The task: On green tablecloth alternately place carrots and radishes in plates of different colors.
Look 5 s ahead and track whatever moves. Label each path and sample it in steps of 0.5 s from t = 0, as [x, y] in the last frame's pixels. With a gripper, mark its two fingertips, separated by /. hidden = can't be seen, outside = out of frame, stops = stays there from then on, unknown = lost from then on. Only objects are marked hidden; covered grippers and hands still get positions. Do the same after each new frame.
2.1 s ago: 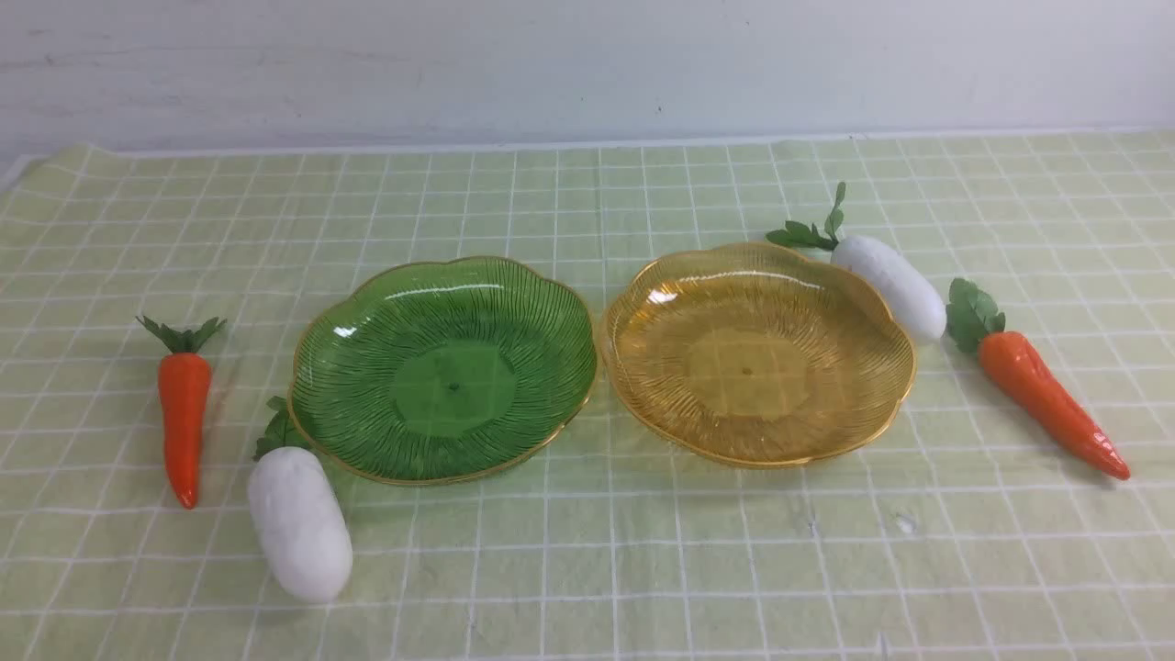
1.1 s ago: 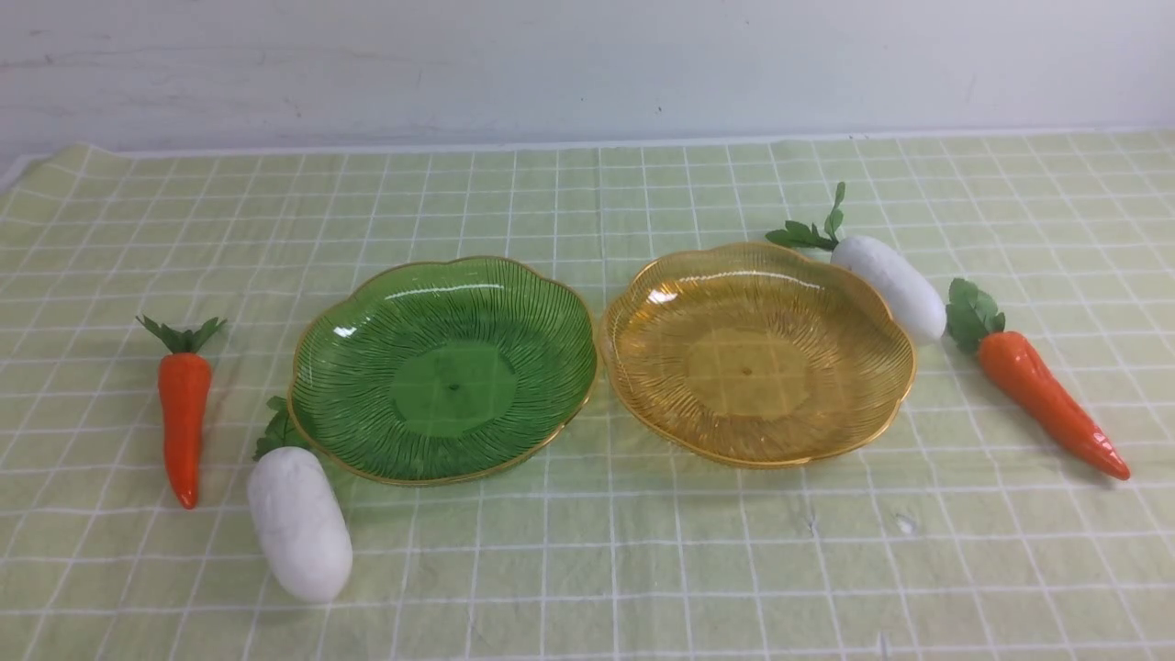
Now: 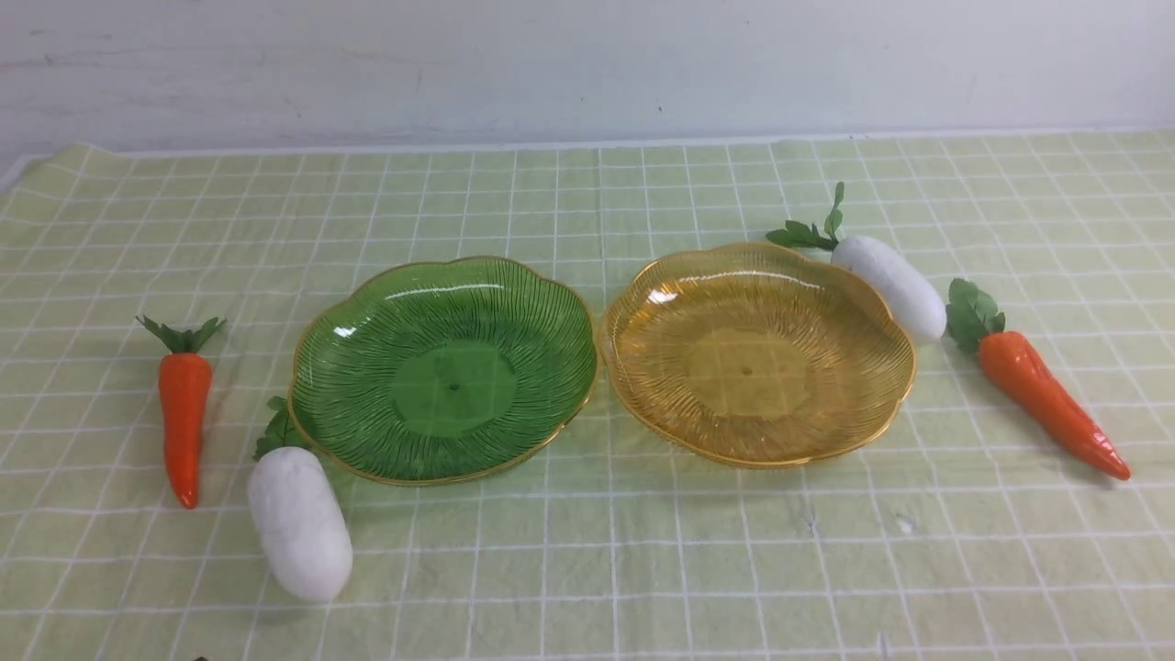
white radish: [881, 279] [881, 279] [881, 279] [881, 279] [881, 279] [881, 279] [886, 283] [904, 273] [924, 227] [868, 230] [795, 373]
robot's left gripper: outside [204, 648]/[204, 648] [326, 636]/[326, 636] [313, 621]/[317, 621] [301, 619]/[336, 616] [299, 619]/[339, 615] [301, 621]/[341, 617] [302, 620]/[342, 616] [302, 619]/[342, 615] [293, 624]/[333, 621] [284, 626]/[324, 624]
robot's right gripper: outside outside outside [1029, 463]/[1034, 463] [916, 325]/[968, 324] [869, 194]/[932, 184] [846, 251]/[900, 245] [850, 271]/[896, 266] [902, 190]/[948, 182] [816, 224]/[869, 220] [768, 320]/[842, 298]

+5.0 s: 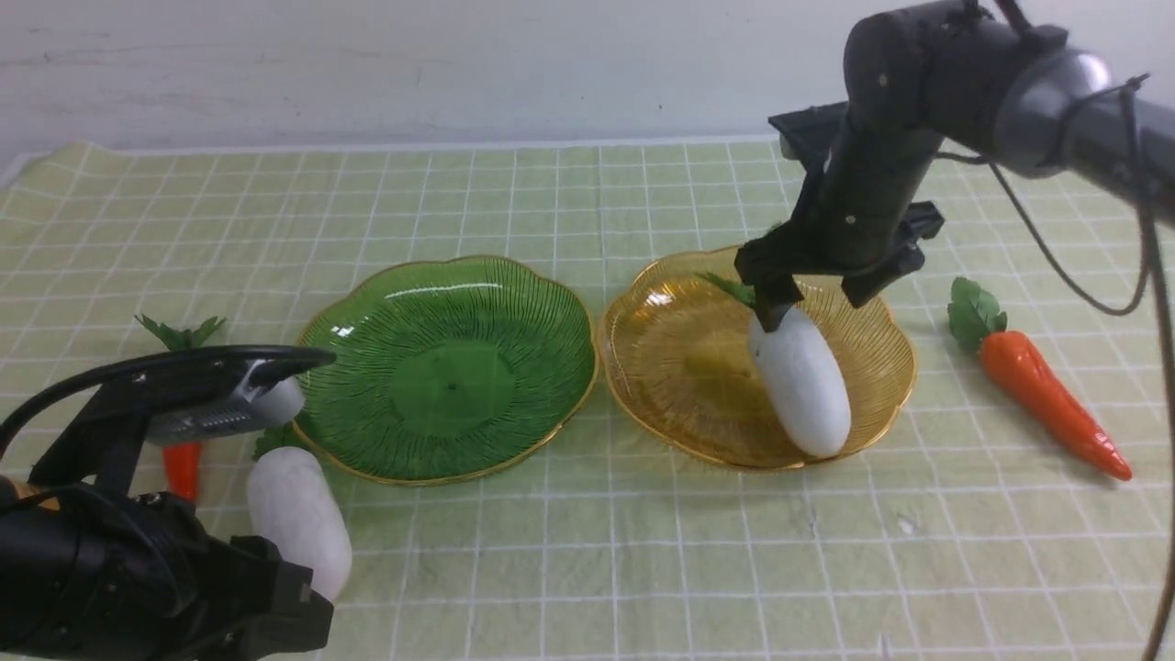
white radish: [795, 373] [767, 357] stops
orange carrot: [1037, 386] [1037, 386] [957, 343] [786, 253] [597, 257] [411, 384] stops
white radish: [297, 514] [297, 514] [297, 514] [297, 514] [297, 514] [297, 514] [297, 514] [258, 471] [219, 429] [244, 388] [511, 343]
robot's left gripper: [284, 626]/[324, 624] [276, 629]/[318, 629] [276, 633]/[317, 633] [276, 638]/[317, 638] [277, 623]/[318, 622] [212, 581]/[257, 578] [186, 532]/[269, 511] [260, 560]/[330, 533] [188, 541]/[257, 532] [215, 449]/[288, 432] [510, 402]/[571, 392]
robot's right gripper: [768, 320]/[842, 298] [998, 335]/[1088, 308] [1030, 444]/[1095, 427] [996, 291]/[1030, 287] [547, 305]/[578, 295] [559, 359]/[624, 335] [739, 359]/[740, 358] [816, 468]/[817, 468] [832, 459]/[832, 459] [841, 373]/[841, 373] outside

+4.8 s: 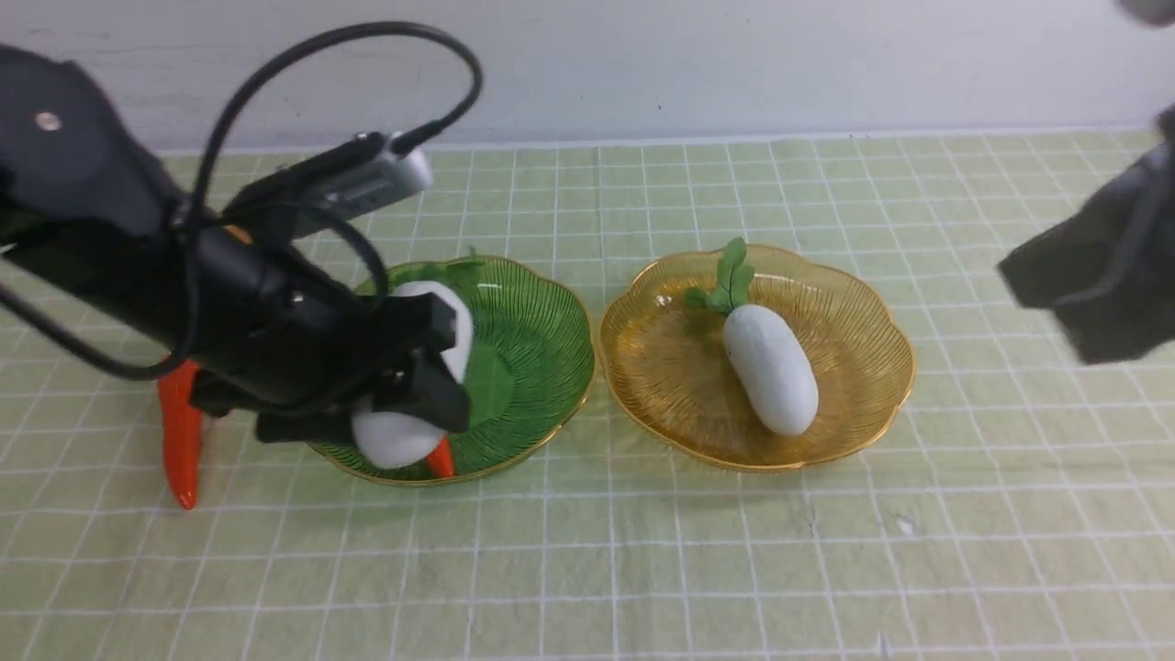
white radish: [767, 358] [767, 358] [819, 349] [777, 357] [764, 360] [764, 360] [764, 360] [764, 360] [781, 357] stops
white radish: [413, 369] [657, 303] [715, 341] [701, 353] stops
orange carrot: [184, 408] [184, 408] [184, 408] [184, 408] [184, 408] [255, 400] [344, 389] [362, 393] stops
robot's left gripper: [382, 438]/[446, 421] [637, 359]/[694, 352] [652, 368]/[733, 351] [244, 258]/[307, 235] [159, 419]/[224, 398] [162, 399]/[193, 391] [309, 375]/[341, 368] [343, 384]/[413, 367] [339, 297]/[411, 279] [345, 292]/[384, 286] [346, 230]/[346, 230]
robot's right gripper: [1017, 276]/[1017, 276] outside outside outside outside outside outside outside outside outside outside

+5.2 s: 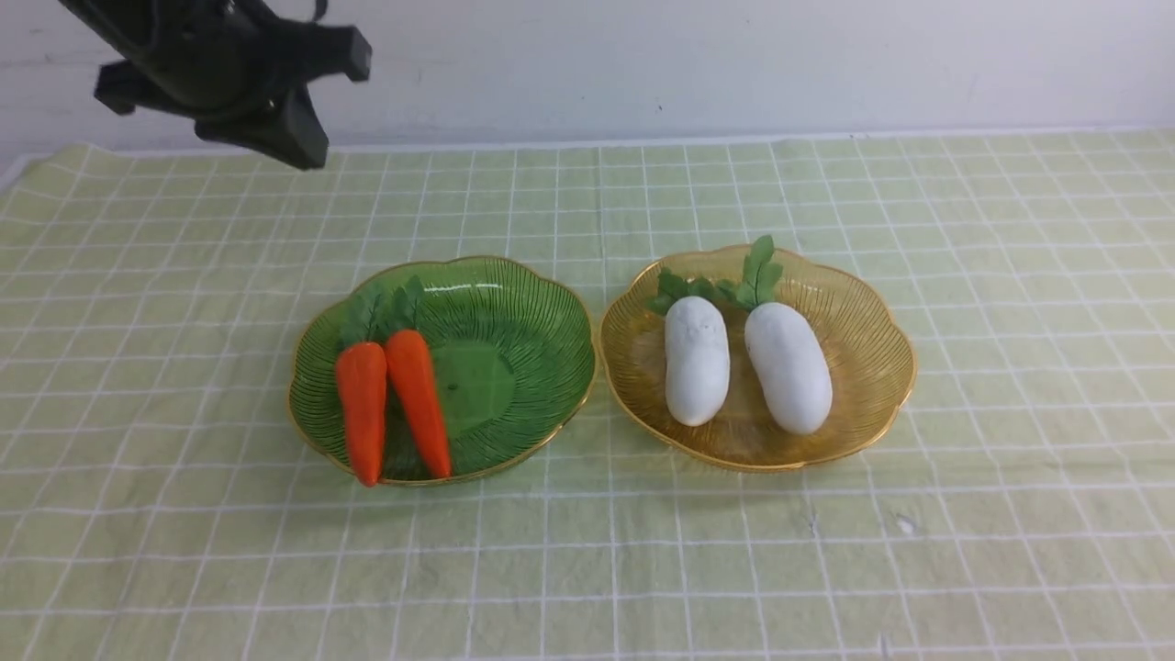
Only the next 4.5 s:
robot's left gripper: [314, 149]/[314, 149] [257, 74]/[257, 74] outside outside outside outside outside [81, 628]/[81, 628] outside outside

